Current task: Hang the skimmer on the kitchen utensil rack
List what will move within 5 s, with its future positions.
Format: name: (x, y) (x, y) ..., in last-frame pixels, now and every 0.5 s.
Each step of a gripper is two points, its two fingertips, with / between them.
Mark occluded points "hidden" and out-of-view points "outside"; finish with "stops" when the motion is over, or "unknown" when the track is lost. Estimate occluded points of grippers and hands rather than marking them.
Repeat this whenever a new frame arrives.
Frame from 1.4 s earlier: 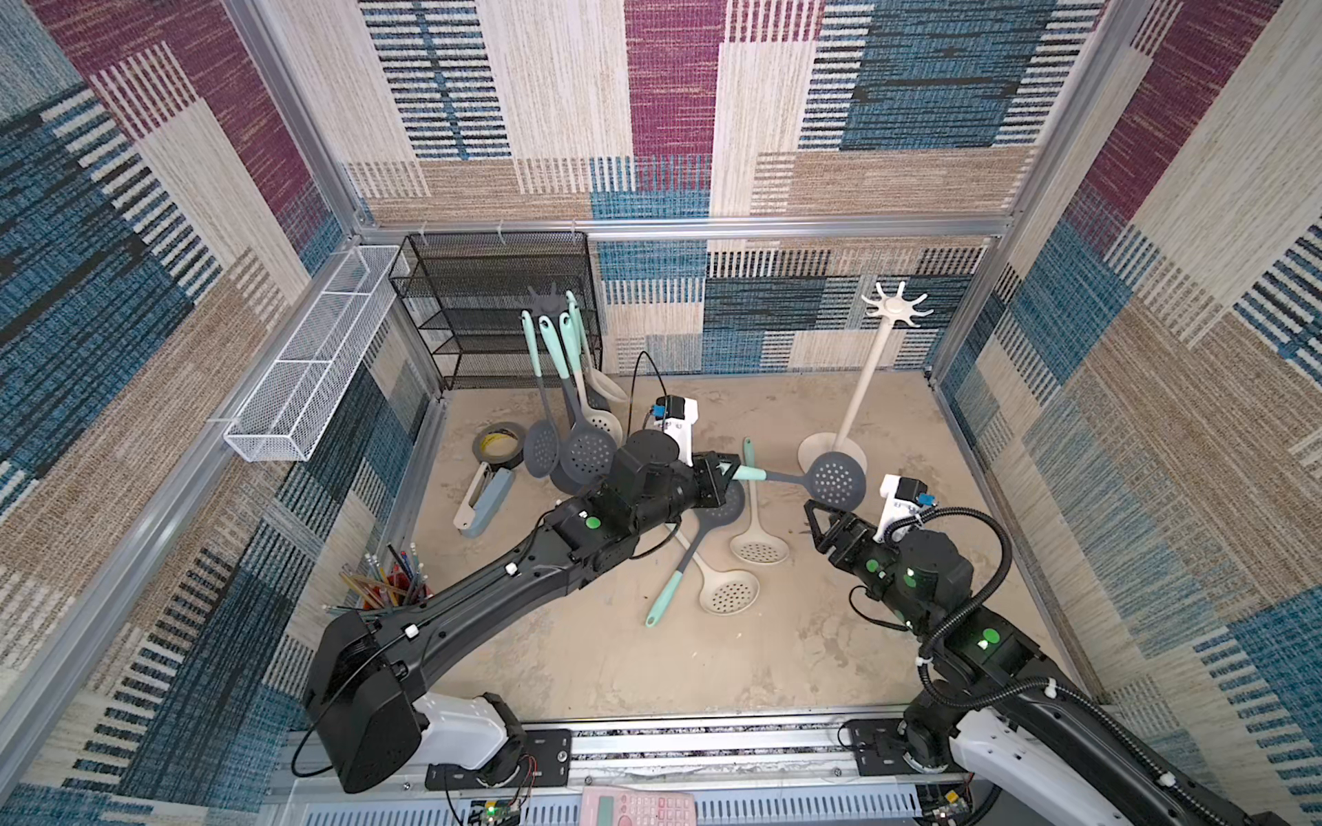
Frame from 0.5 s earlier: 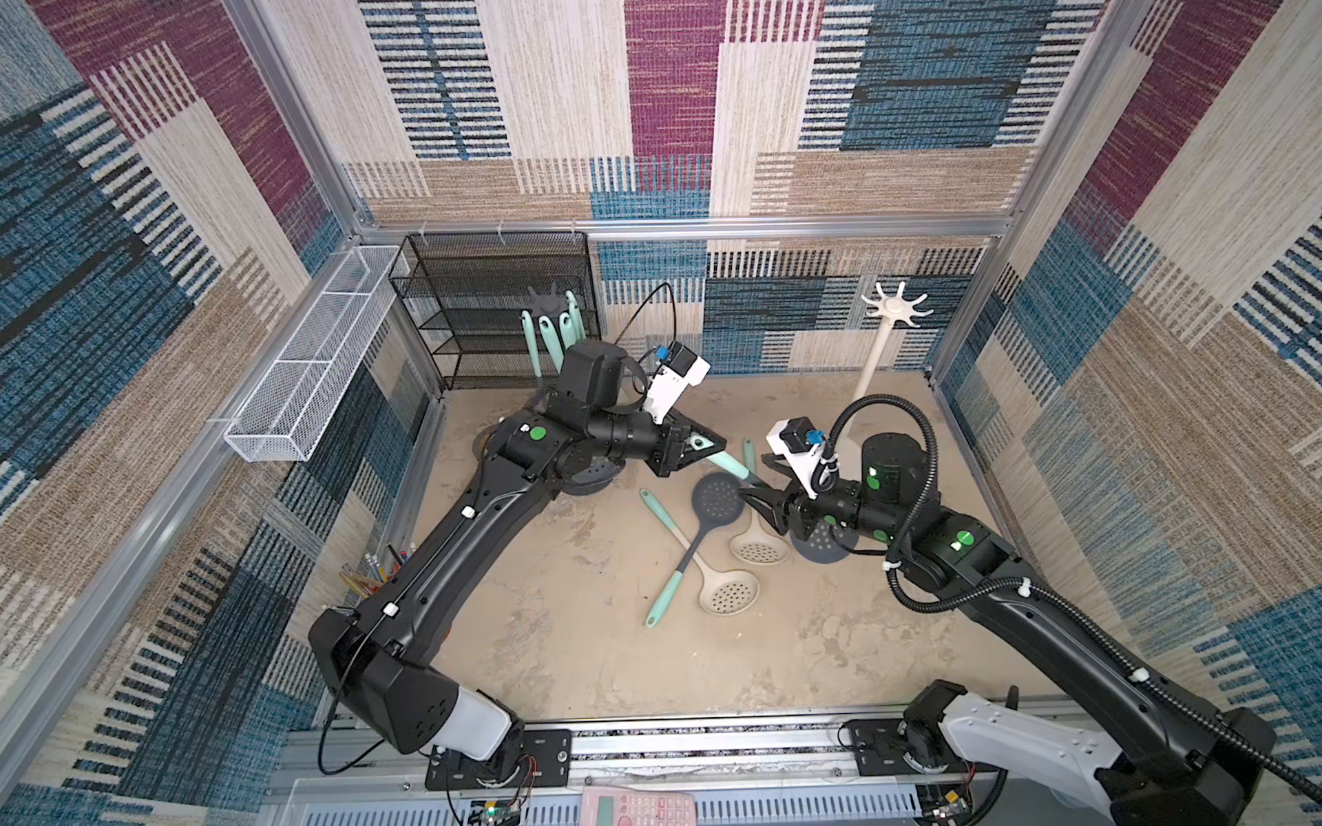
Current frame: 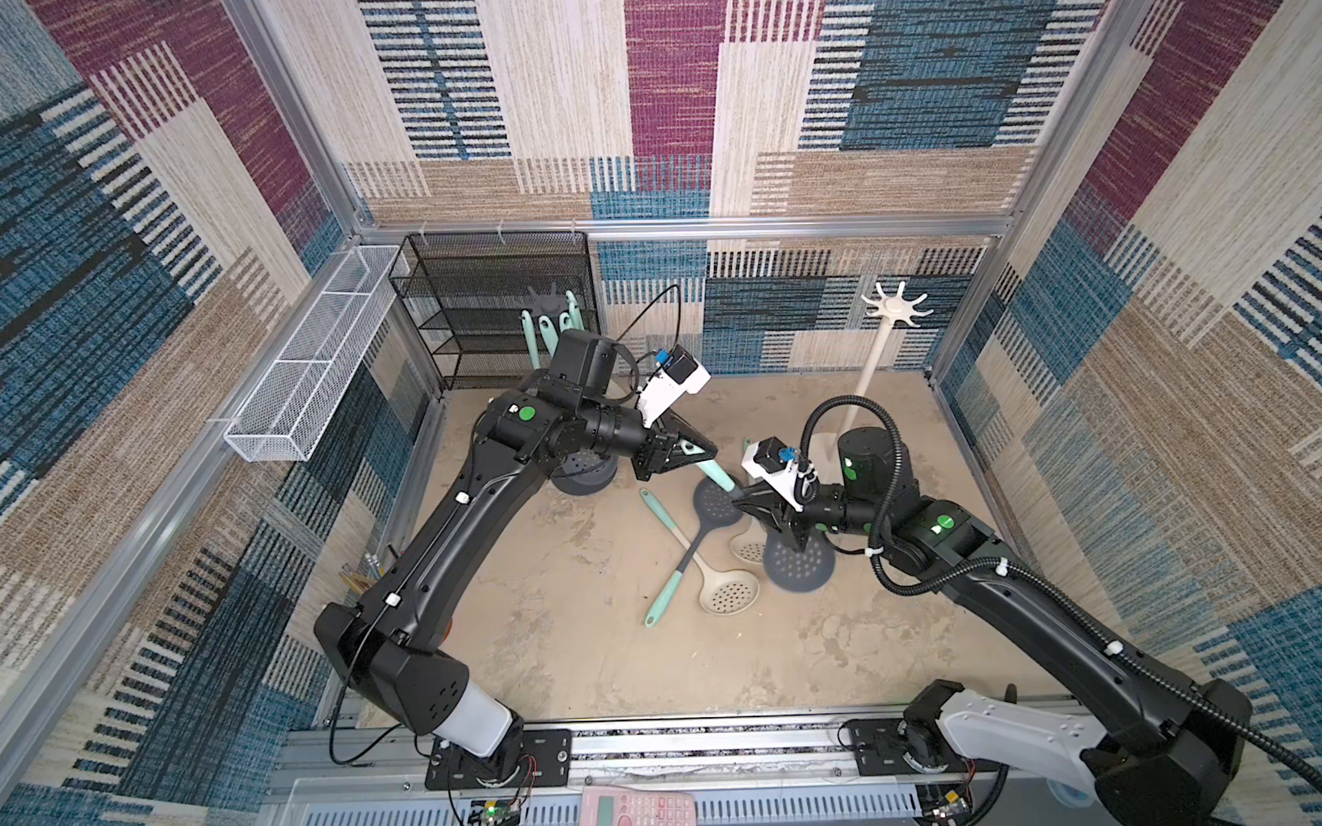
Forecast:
dark grey skimmer with mint handle: (760, 516) (769, 484) (777, 451) (785, 418) (792, 390) (799, 377) (801, 372) (803, 373) (808, 374) (817, 375) (834, 378)
robot's left gripper: (712, 448)/(714, 453) (704, 436)/(713, 451) (657, 436)/(692, 462) (651, 473)/(685, 497) (659, 483)/(690, 505) (662, 484)/(693, 505) stops
robot's right gripper: (733, 503)/(735, 498) (727, 500)/(729, 496) (765, 444)/(768, 441) (789, 378)/(794, 378) (807, 364)/(811, 365) (815, 349)/(819, 351) (811, 348)/(815, 350) (815, 353)/(819, 355) (816, 356)/(820, 357) (797, 365)/(820, 374) (757, 437)/(785, 435)

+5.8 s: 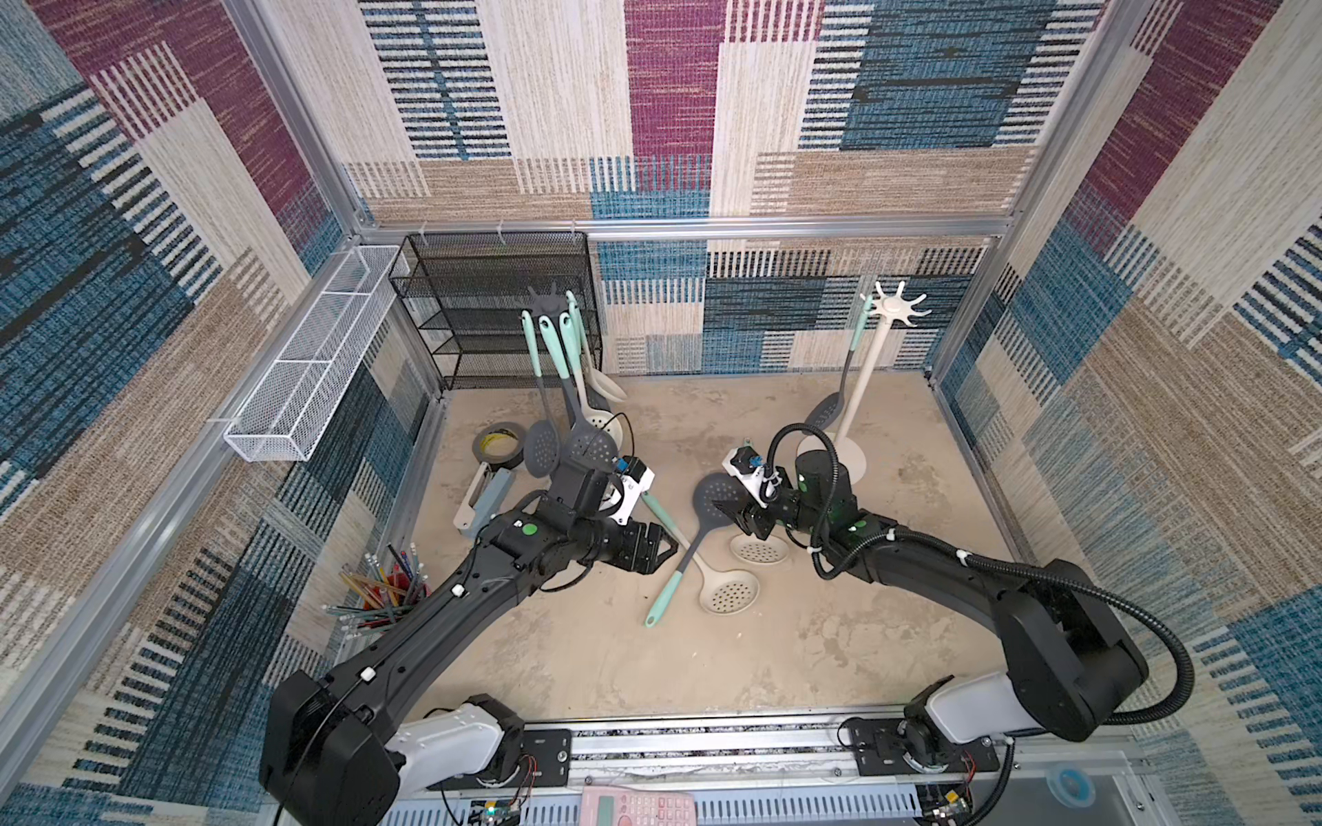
dark grey skimmer with mint handle: (696, 539) (696, 539) (696, 539) (696, 539) (694, 544) (694, 541) (699, 532) (702, 514) (704, 512) (705, 511) (707, 493)
robot's left gripper: (639, 538)/(675, 549) (612, 564)/(651, 562) (590, 559)/(630, 554) (577, 554)/(617, 548) (574, 550)/(613, 543) (572, 545)/(611, 538) (587, 543)/(618, 530) (607, 541)/(625, 517) (615, 527)/(622, 507) (616, 507)/(617, 502) (614, 484)/(616, 480)
robot's right gripper: (714, 502)/(731, 477) (694, 543)/(698, 512) (690, 563)/(688, 532) (684, 574)/(678, 545) (675, 568)/(671, 555) (672, 546)/(671, 541) (677, 538)/(677, 533) (675, 516)/(676, 511) (668, 513)/(669, 508) (662, 513)/(665, 504) (657, 518)/(672, 485)

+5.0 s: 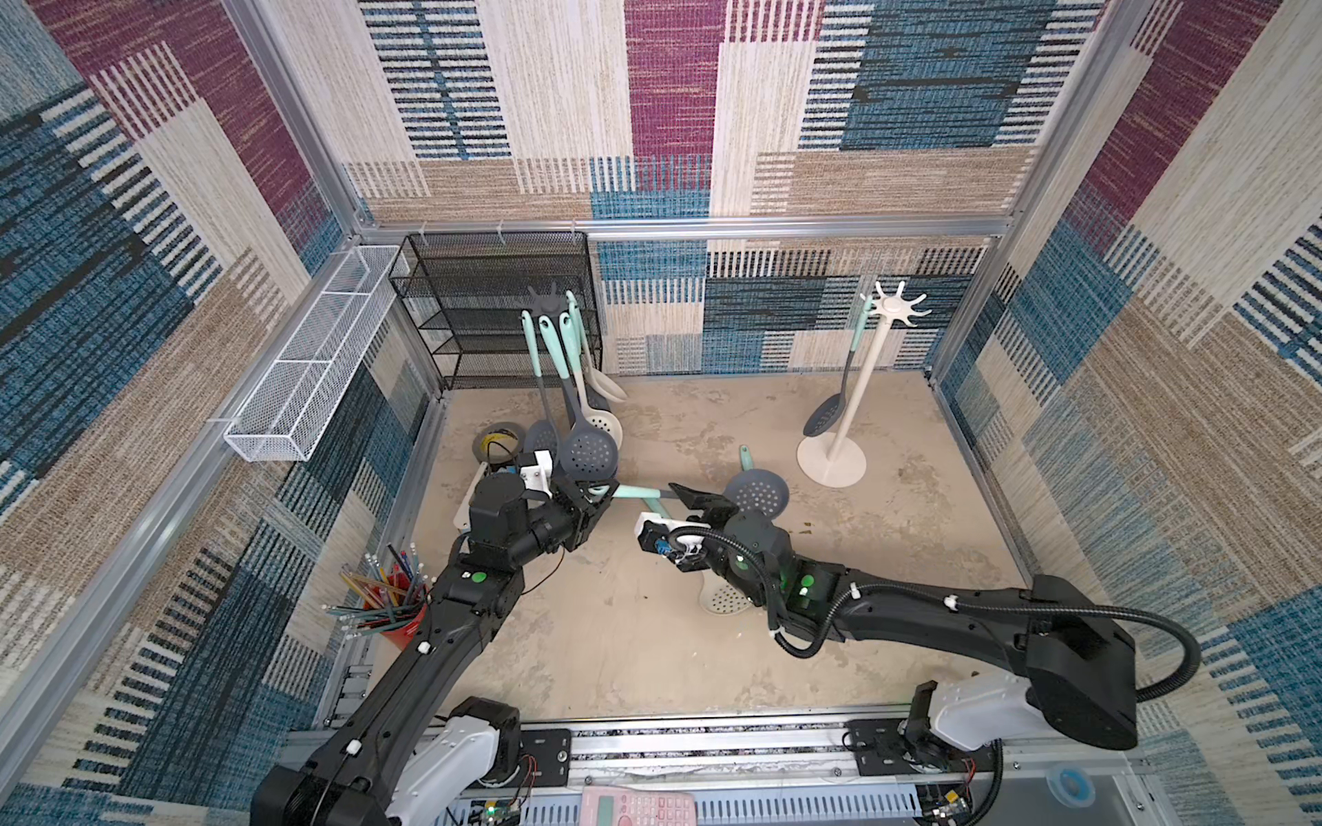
dark grey skimmer with mint handle: (706, 494) (710, 491) (715, 487) (714, 497) (706, 512) (726, 515) (761, 473) (797, 432) (815, 412) stops
robot's left gripper: (615, 487)/(616, 482) (622, 458)/(626, 457) (634, 444)/(637, 447) (643, 447)/(645, 452) (642, 460)/(645, 466) (617, 449)/(640, 476) (613, 451)/(645, 478) (631, 455)/(665, 486) (641, 460)/(673, 494) (645, 464)/(676, 502) (642, 462)/(673, 506)
robot's right gripper: (658, 516)/(672, 485) (657, 509)/(672, 466) (679, 503)/(690, 462) (681, 517)/(688, 480) (682, 507)/(683, 500) (699, 502)/(700, 498) (748, 452)/(751, 449) (790, 410)/(793, 408) (807, 394)/(810, 393) stops

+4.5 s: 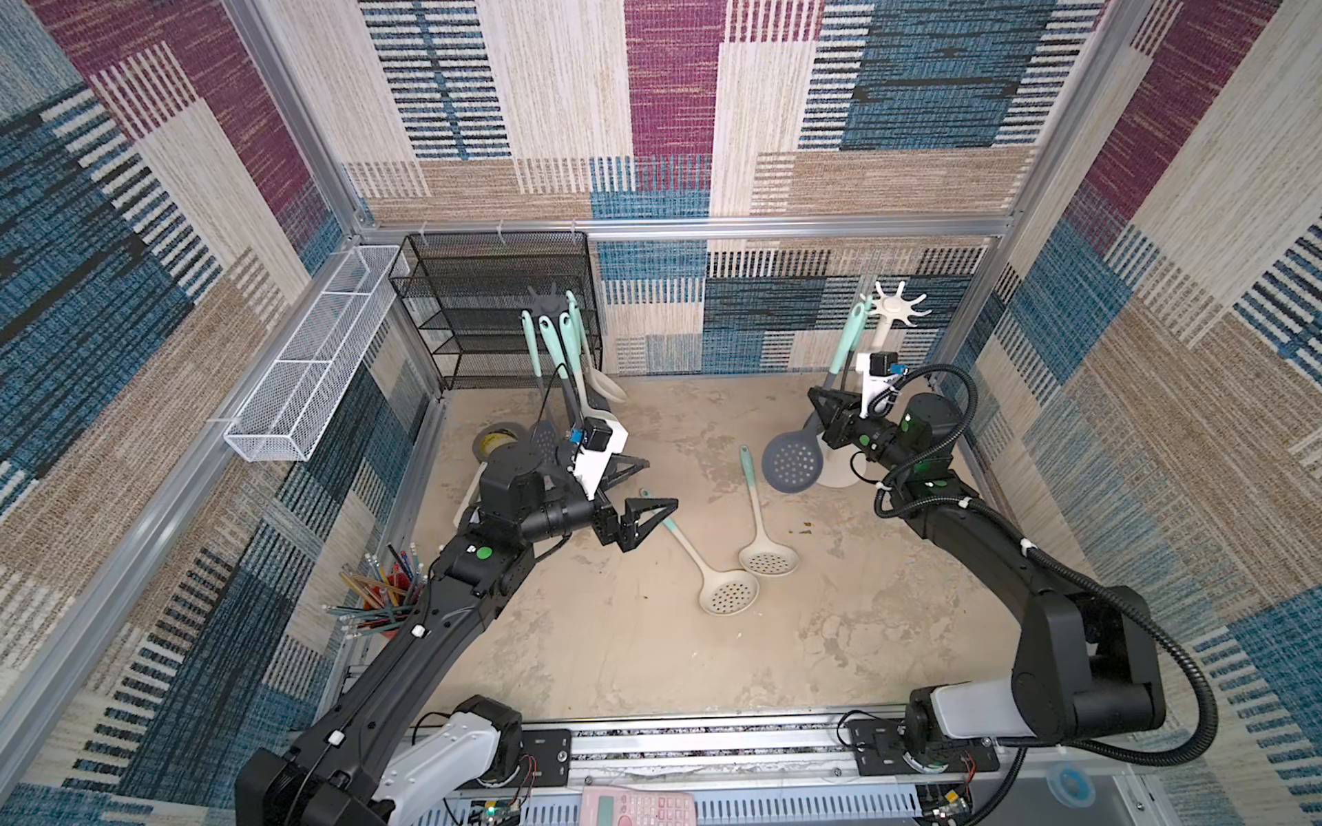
dark grey skimmer with mint handle: (818, 409) (820, 410) (821, 410) (828, 409) (838, 399) stops
robot's right gripper: (811, 390)/(814, 390) (814, 389)/(817, 389) (817, 390)/(820, 390) (819, 393)/(828, 392) (838, 396)/(862, 395) (808, 448)/(832, 445) (778, 490)/(799, 489) (758, 495)/(774, 495) (750, 506)/(764, 506) (751, 507)/(754, 507) (751, 492)/(756, 492)

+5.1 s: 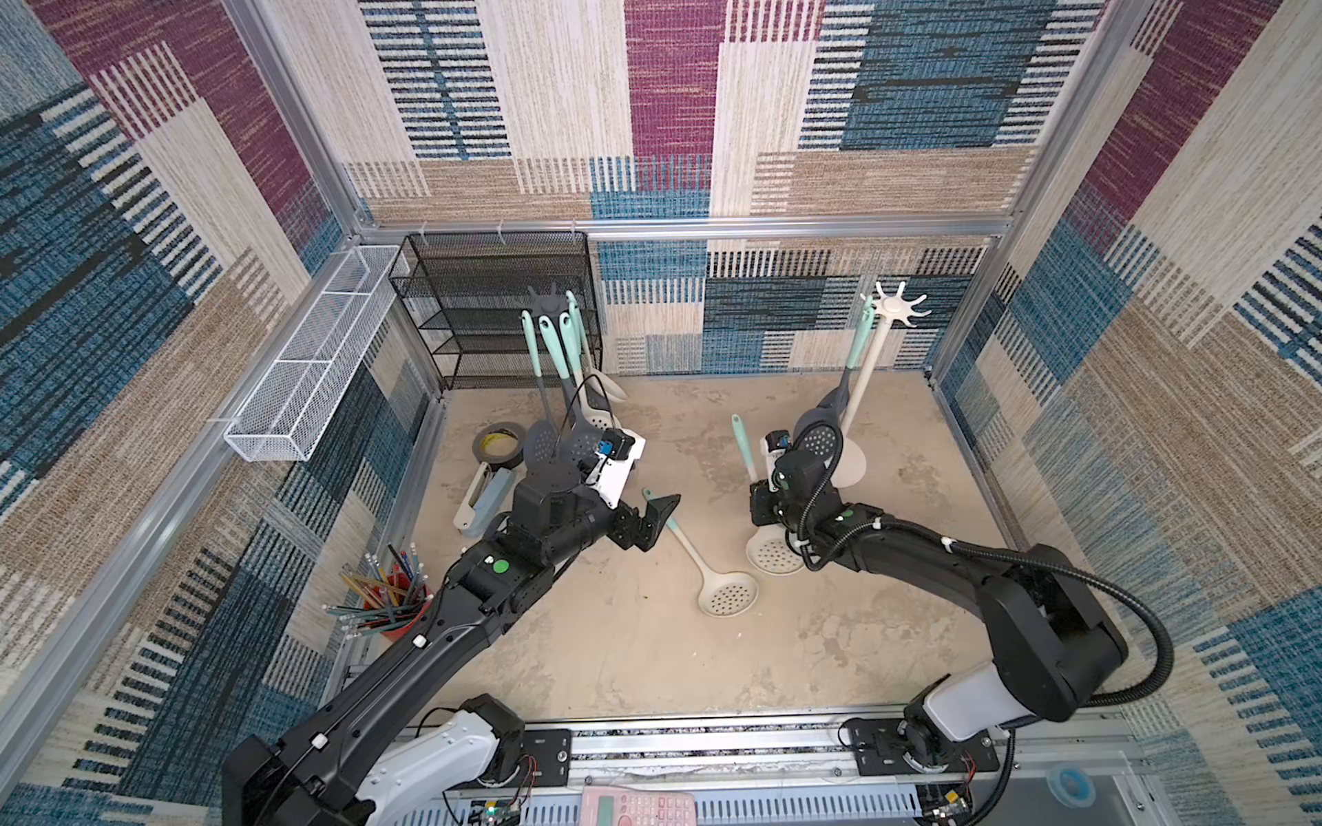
cream skimmer with mint handle: (762, 506) (753, 512) (758, 504) (746, 500) (735, 491) (735, 485) (775, 474) (814, 463) (845, 446) (854, 434) (853, 437)
robot's left gripper: (632, 466)/(678, 498) (642, 467)/(684, 490) (671, 454)/(707, 466) (707, 431)/(736, 442) (737, 424)/(740, 426) (738, 420)/(742, 422) (718, 420)/(738, 431) (684, 458)/(722, 479) (679, 469)/(716, 493) stops
robot's right gripper: (753, 488)/(757, 487) (743, 489)/(748, 487) (744, 480)/(749, 477) (733, 477)/(737, 475) (725, 473)/(729, 470) (719, 472)/(732, 466) (736, 460)/(742, 458) (810, 447)/(816, 447) (845, 430)/(851, 431) (852, 413)/(858, 414) (850, 427)/(856, 427)

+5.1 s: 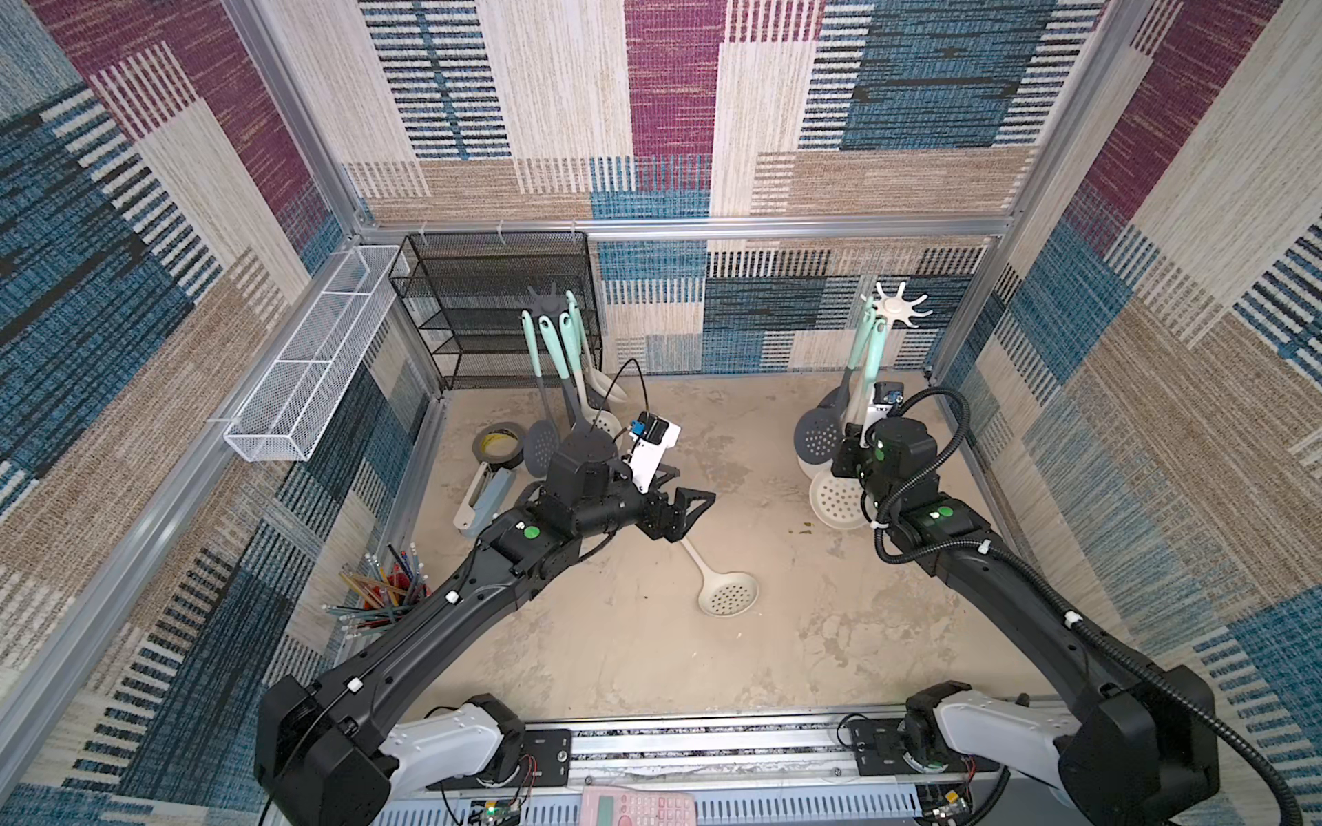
cream skimmer with mint handle: (853, 440) (852, 430) (858, 433) (854, 433) (852, 420) (853, 402) stops
robot's left gripper: (676, 472)/(713, 497) (675, 471)/(712, 497) (675, 472)/(712, 498) (675, 472)/(712, 498) (672, 470)/(710, 496) (670, 470)/(709, 494) (655, 465)/(697, 487) (621, 456)/(668, 470) stops
robot's right gripper: (848, 426)/(854, 427) (847, 415)/(853, 415) (854, 425)/(860, 426) (850, 422)/(856, 423) (841, 422)/(863, 424) (854, 403)/(896, 405) (782, 426)/(828, 417) (717, 490)/(749, 474) (685, 536)/(710, 522) (683, 555)/(702, 543) (688, 556)/(696, 551)

